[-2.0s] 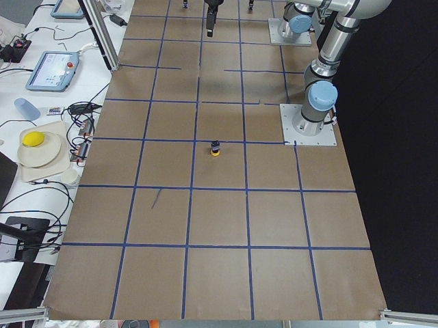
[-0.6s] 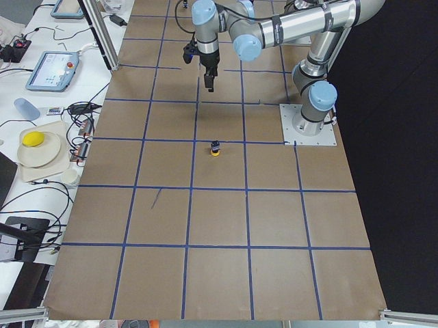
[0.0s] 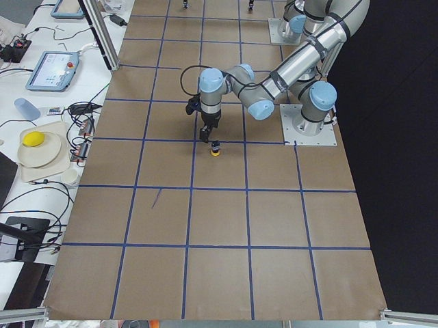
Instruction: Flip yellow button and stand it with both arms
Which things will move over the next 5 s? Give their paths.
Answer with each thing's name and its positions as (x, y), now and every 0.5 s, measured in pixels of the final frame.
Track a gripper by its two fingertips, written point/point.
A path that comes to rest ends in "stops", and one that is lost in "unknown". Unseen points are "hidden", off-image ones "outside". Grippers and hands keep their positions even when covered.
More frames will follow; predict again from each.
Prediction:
yellow push button with black body: (215, 148) (215, 148) (215, 149) (217, 149) (218, 147) hidden hidden (212, 40) (213, 21) (213, 3) (214, 2)
robot's left gripper: (207, 141)/(215, 127) (208, 151)/(216, 137) (211, 147)/(214, 143) (211, 147)/(214, 143) (212, 143)/(214, 140) (212, 123)/(213, 118) (211, 91)/(212, 86) (209, 53)/(210, 48) (206, 20)/(208, 16) (209, 9)/(211, 5) (211, 6)/(212, 2)

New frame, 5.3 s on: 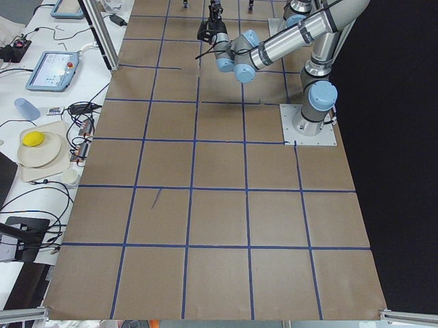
robot's left gripper: (211, 5)/(212, 1) (211, 5)/(212, 1) (211, 5)/(212, 1) (211, 5)/(212, 1) (210, 9)/outside (213, 13)/outside (217, 25)/(223, 6) (213, 37)/(216, 18) (213, 48)/(217, 34) (213, 50)/(213, 38) (213, 44)/(210, 31)

